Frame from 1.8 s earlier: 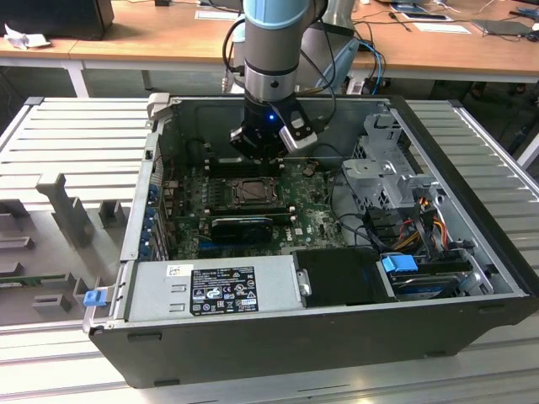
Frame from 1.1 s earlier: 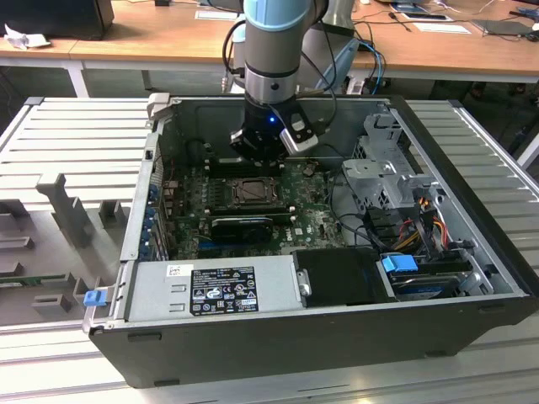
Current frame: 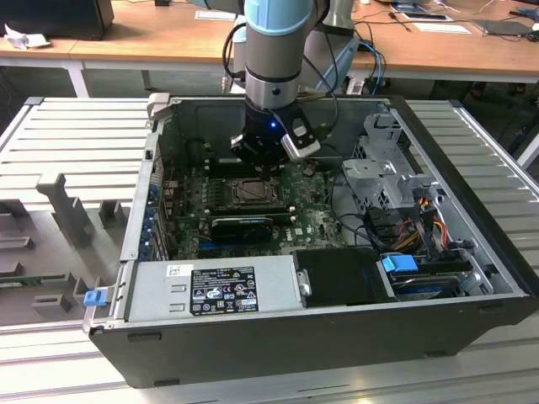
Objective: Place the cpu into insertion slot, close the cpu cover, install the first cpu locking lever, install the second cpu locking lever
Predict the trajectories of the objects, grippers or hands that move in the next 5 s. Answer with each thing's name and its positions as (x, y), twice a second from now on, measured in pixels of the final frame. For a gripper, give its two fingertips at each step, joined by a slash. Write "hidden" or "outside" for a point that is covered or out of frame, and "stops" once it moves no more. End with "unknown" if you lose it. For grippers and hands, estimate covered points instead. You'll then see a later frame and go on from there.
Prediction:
gripper: (265, 180)/(265, 180) (266, 175)/(265, 175) (267, 176)/(266, 176) (267, 182)/(267, 182) (268, 182)/(267, 182) (268, 183)/(268, 183) (269, 189)/(269, 189) (268, 194)/(268, 194) (265, 197)/(265, 197) (258, 196)/(258, 196) (252, 197)/(251, 197)

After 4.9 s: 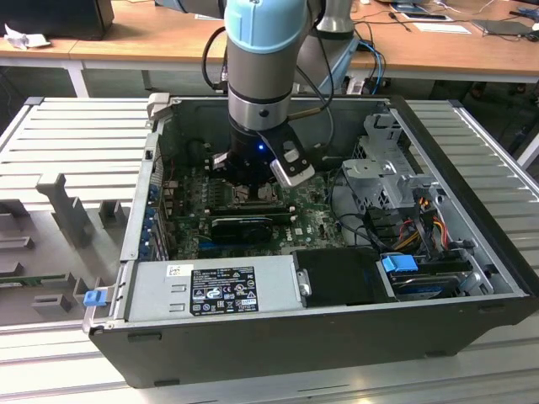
gripper: (253, 197)/(252, 197) (249, 198)/(249, 198) (247, 200)/(246, 200) (245, 205)/(245, 205) (244, 206)/(243, 206) (241, 207)/(241, 207) (238, 206)/(237, 206) (234, 205)/(234, 205) stops

